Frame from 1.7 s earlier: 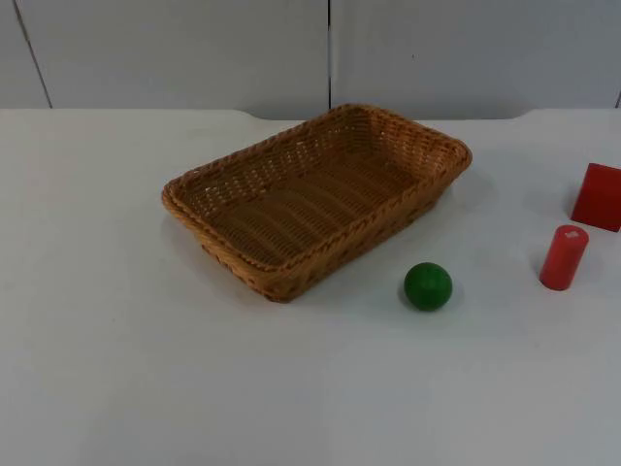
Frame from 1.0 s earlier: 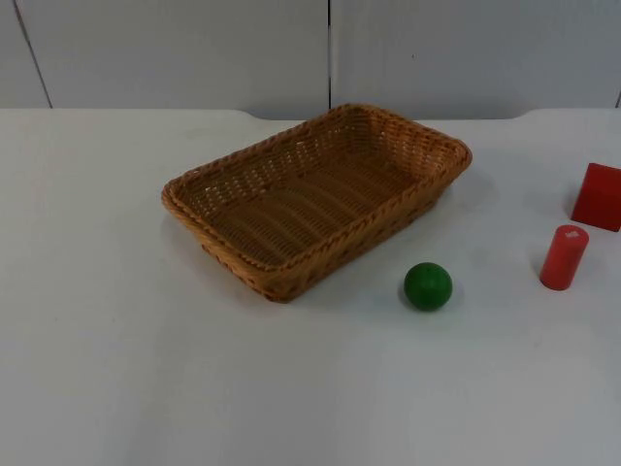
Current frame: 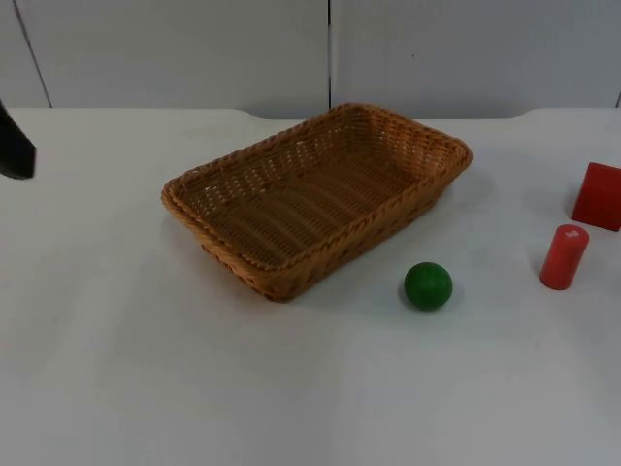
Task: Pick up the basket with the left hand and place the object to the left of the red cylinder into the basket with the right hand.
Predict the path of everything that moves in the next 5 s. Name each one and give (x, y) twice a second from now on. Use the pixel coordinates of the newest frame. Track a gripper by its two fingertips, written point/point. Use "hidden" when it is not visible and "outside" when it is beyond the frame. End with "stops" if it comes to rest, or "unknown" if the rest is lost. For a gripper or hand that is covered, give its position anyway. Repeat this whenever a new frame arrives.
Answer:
brown wicker basket: (316, 200) (316, 200) (316, 200) (316, 200) (313, 196) (291, 165) (212, 96) (135, 201) (133, 219) (131, 236) (126, 241)
robot's left gripper: outside/(1, 163) (91, 178)/(178, 162) (151, 118)/(219, 131) (202, 154)/(241, 185) (231, 179)/(239, 186) (210, 143)/(216, 145) (125, 67)/(134, 65) (16, 239)/(26, 233) (23, 280)/(34, 275) (23, 275)/(34, 270) (21, 274)/(32, 269)
robot's right gripper: outside outside outside outside outside outside outside outside outside outside (504, 236)/(588, 198)

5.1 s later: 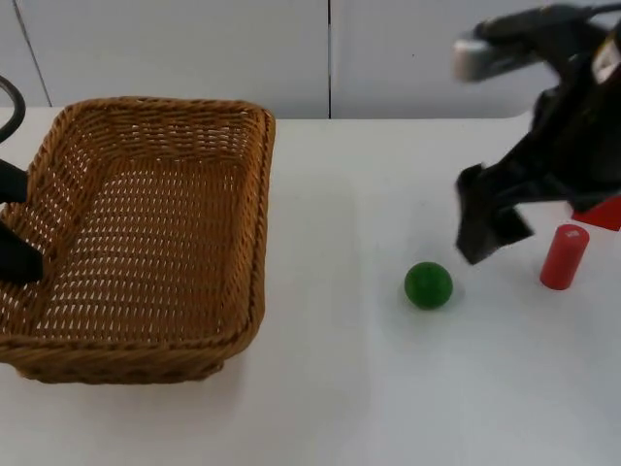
brown wicker basket: (124, 241) (125, 242) (125, 242) (126, 242) (128, 243) (131, 245) (131, 244) (131, 245) (131, 245) (132, 244) (163, 243)
green ball: (428, 285) (428, 285) (434, 281) (455, 244) (521, 98) (475, 67) (247, 139) (212, 220) (215, 236) (215, 235) (243, 236)
robot's left gripper: (20, 273)/(31, 268) (20, 273)/(31, 268) (20, 273)/(31, 268) (20, 273)/(31, 268) (22, 274)/(33, 269) (24, 275)/(35, 270) (25, 274)/(35, 269) (25, 274)/(35, 269) (25, 275)/(35, 270) (25, 275)/(35, 270) (43, 270)/(53, 264)
robot's right gripper: (473, 253)/(552, 216) (410, 285)/(475, 257) (405, 292)/(454, 271) (423, 242)/(458, 229) (509, 100)/(552, 87) (442, 30)/(486, 19) (182, 106)/(227, 88) (173, 210)/(220, 184) (205, 54)/(274, 18) outside (482, 14)/outside

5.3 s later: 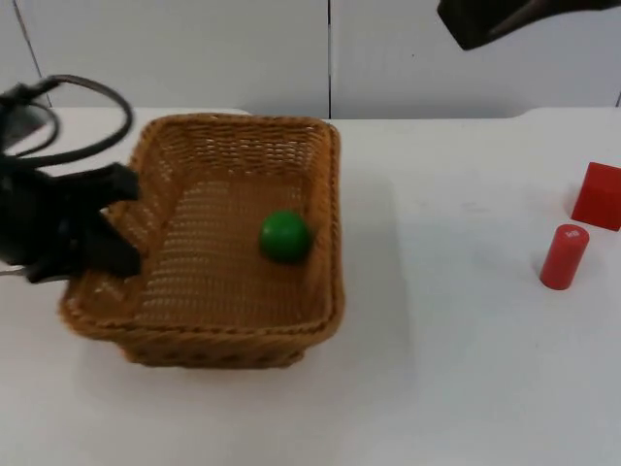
brown wicker basket: (210, 242) (306, 247) stops
green ball: (285, 237) (365, 244) stops
robot's left gripper: (126, 267)/(136, 262) (225, 269)/(234, 265) (190, 251)/(250, 231) (48, 84)/(122, 70) outside outside stops
robot's right gripper: (482, 12)/outside outside outside outside outside stops

